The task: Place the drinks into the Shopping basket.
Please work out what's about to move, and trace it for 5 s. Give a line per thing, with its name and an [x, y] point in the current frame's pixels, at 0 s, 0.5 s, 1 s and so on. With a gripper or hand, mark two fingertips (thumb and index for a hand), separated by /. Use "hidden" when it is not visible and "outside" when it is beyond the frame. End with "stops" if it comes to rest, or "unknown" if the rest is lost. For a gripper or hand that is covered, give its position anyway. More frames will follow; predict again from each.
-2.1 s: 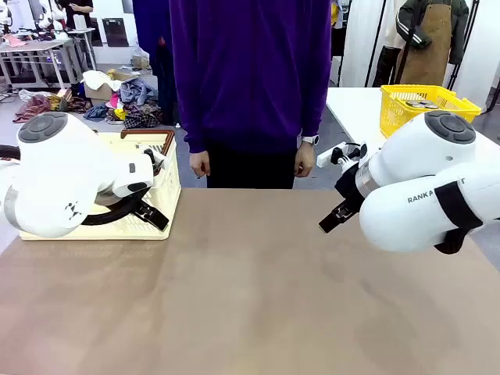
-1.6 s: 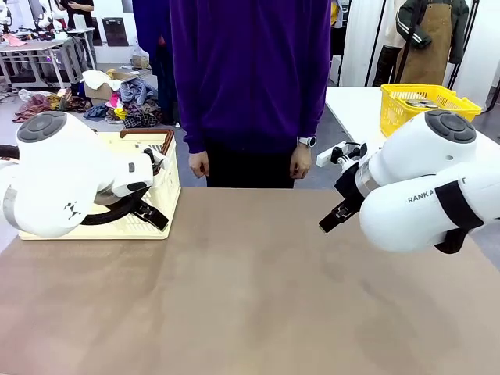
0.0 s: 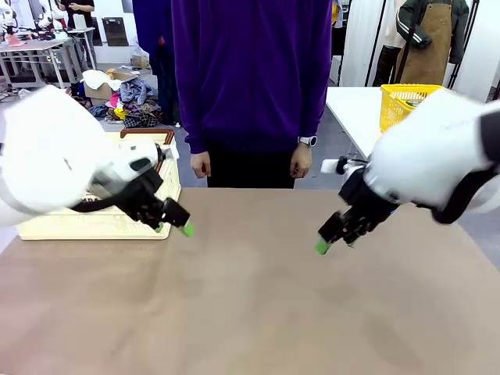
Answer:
green soda can: [411, 120] [411, 120] [411, 120] [413, 101] [415, 82] [415, 89] [409, 203] [405, 271] stops
hand on the left: [209, 176]/[202, 177] [212, 176]/[205, 177] [210, 175]/[204, 177] [215, 176]/[208, 178] [220, 178]/[213, 180] [222, 176]/[215, 178] [212, 162]/[208, 164] [209, 156]/[205, 158] [215, 164]/[211, 166] [222, 171]/[217, 173] [218, 172]/[213, 174]
hand on the right: [291, 175]/[297, 177] [295, 172]/[302, 172] [304, 163]/[309, 162] [342, 127]/[351, 122] [380, 91]/[393, 83] [409, 84]/[427, 76] [398, 192]/[429, 196] [380, 246]/[415, 256] [353, 221]/[377, 228] [326, 197]/[338, 199] [308, 183]/[315, 184]
robot's left gripper: [185, 235]/[158, 228] [95, 134]/[99, 168] outside outside outside stops
robot's right gripper: [346, 242]/[319, 250] [437, 206]/[446, 175] outside outside outside outside outside outside outside outside [436, 217]/[409, 206]

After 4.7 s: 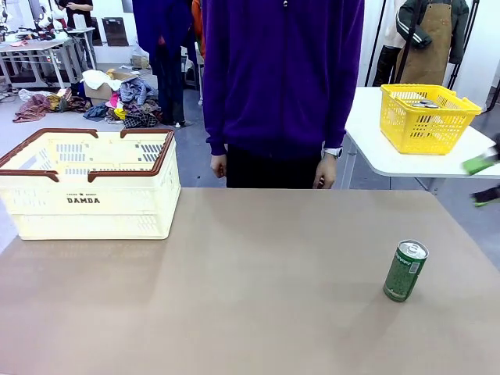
green soda can: [405, 271] [405, 271] [405, 271] [405, 271] [405, 271] [405, 271] [405, 271] [411, 290] [416, 307] [419, 320] [422, 333]
hand on the left: [224, 174]/[220, 177] [215, 171]/[209, 172] [205, 167]/[199, 167] [206, 168]/[202, 170] [209, 172]/[204, 173] stops
hand on the right: [315, 187]/[323, 187] [303, 180]/[310, 182] [292, 173]/[298, 176] [297, 170]/[302, 173] [295, 173]/[300, 175] [296, 172]/[302, 174] [296, 173]/[302, 174] [297, 174]/[302, 176] [297, 176]/[303, 179] [297, 178]/[303, 181] [298, 181]/[304, 183]
robot's right gripper: [482, 201]/[477, 166] [435, 222]/[403, 228] [452, 219]/[418, 233] [455, 240]/[412, 243] [432, 250]/[392, 248] [420, 264]/[380, 261] [416, 264]/[383, 262] [411, 266]/[394, 265] [404, 270]/[404, 270] [406, 269]/[403, 269] [419, 268]/[395, 266]

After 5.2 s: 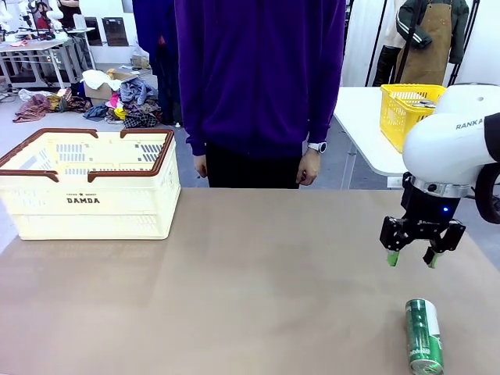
green soda can: [423, 337] [420, 326] [416, 314] [412, 303] [409, 291] [405, 280] [402, 268] stops
hand on the left: [207, 174]/[203, 177] [206, 172]/[202, 174] [205, 169]/[201, 172] [204, 167]/[200, 169] [203, 165]/[200, 167] [202, 162]/[199, 165] [201, 160]/[198, 162] [205, 173]/[199, 174] stops
hand on the right: [298, 182]/[304, 184] [308, 183]/[315, 185] [319, 185]/[327, 186] [329, 186]/[339, 187] [340, 187]/[350, 189] [351, 188]/[362, 190] [361, 190]/[373, 191] [313, 165]/[319, 166] [294, 167]/[299, 168] [293, 171]/[299, 172] [294, 173]/[300, 174]
robot's right gripper: [425, 265]/[393, 264] [437, 265]/[393, 261] outside/[450, 279] outside outside outside outside outside outside outside outside

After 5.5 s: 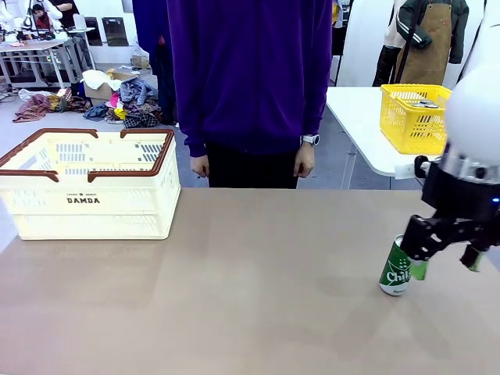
green soda can: [401, 266] [401, 266] [401, 266] [401, 266] [401, 266] [402, 267] [416, 260] [443, 233] [471, 206] [373, 205] [275, 204]
robot's right gripper: [468, 270]/[418, 277] [460, 264]/[410, 270] [443, 241]/[398, 242] [428, 248]/[386, 246] [425, 255]/[382, 251] [417, 260]/[385, 258] [420, 268]/[393, 265] [434, 244]/[406, 242] [492, 203]/[458, 201] [478, 204]/[445, 203] [316, 188]/[290, 192]

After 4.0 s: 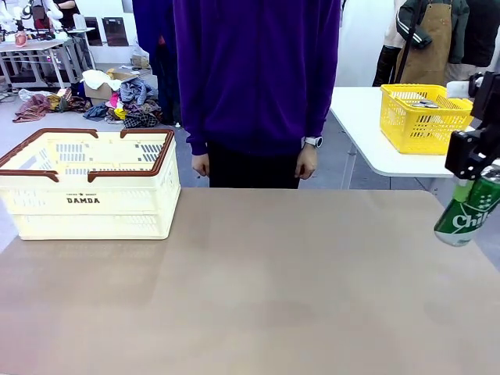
green soda can: [471, 206] [373, 205] [275, 204] [217, 226] [210, 238] [214, 241] stops
blue drink can: [424, 120] [424, 120] [424, 120] hidden hidden hidden hidden [424, 120] [424, 120] [424, 120] [411, 121]
hand on the left: [208, 174]/[203, 175] [207, 175]/[203, 176] [207, 175]/[202, 176] outside outside outside outside [211, 173]/[206, 174] [223, 178]/[217, 178] [236, 180]/[230, 180] [232, 178]/[227, 178]
hand on the right: [295, 177]/[302, 178] [295, 177]/[301, 179] [295, 178]/[301, 179] [295, 178]/[301, 179] [295, 177]/[301, 179] [295, 177]/[301, 179] [295, 177]/[301, 178] [298, 175]/[303, 176] [317, 149]/[324, 151] [383, 108]/[394, 110] [403, 98]/[418, 101]
robot's right gripper: [492, 203]/[458, 201] [478, 204]/[445, 203] [316, 188]/[290, 192] [213, 227]/[189, 235] [221, 228]/[201, 237] [225, 226]/[204, 235] [230, 215]/[197, 228] [247, 177]/[207, 182] [381, 119]/[348, 86] outside outside

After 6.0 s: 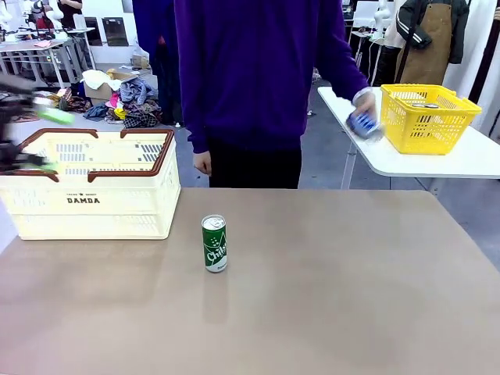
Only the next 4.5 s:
blue drink can: [365, 126] [266, 255] [263, 296] [261, 295] [261, 295] [265, 296] stops
hand on the left: [210, 173]/[206, 173] [200, 155]/[197, 156] [202, 148]/[199, 150] [199, 149]/[196, 151] [200, 160]/[197, 162] [217, 169]/[213, 170] [226, 172]/[222, 174] [217, 164]/[213, 166] outside outside
hand on the right: [353, 117]/[370, 125] [270, 234]/[286, 262] [248, 284]/[280, 302] [245, 285]/[277, 303] [273, 186]/[287, 187] [323, 168]/[327, 170] [314, 186]/[320, 187] [307, 174]/[312, 177] [285, 175]/[291, 178] [289, 176]/[294, 179]
robot's left gripper: [49, 121]/[38, 165] [182, 178]/[148, 191] [29, 112]/[17, 152] outside outside [27, 107]/[12, 148] [174, 176]/[135, 184] [184, 186]/[146, 190] [217, 194]/[177, 197] [231, 210]/[192, 213]

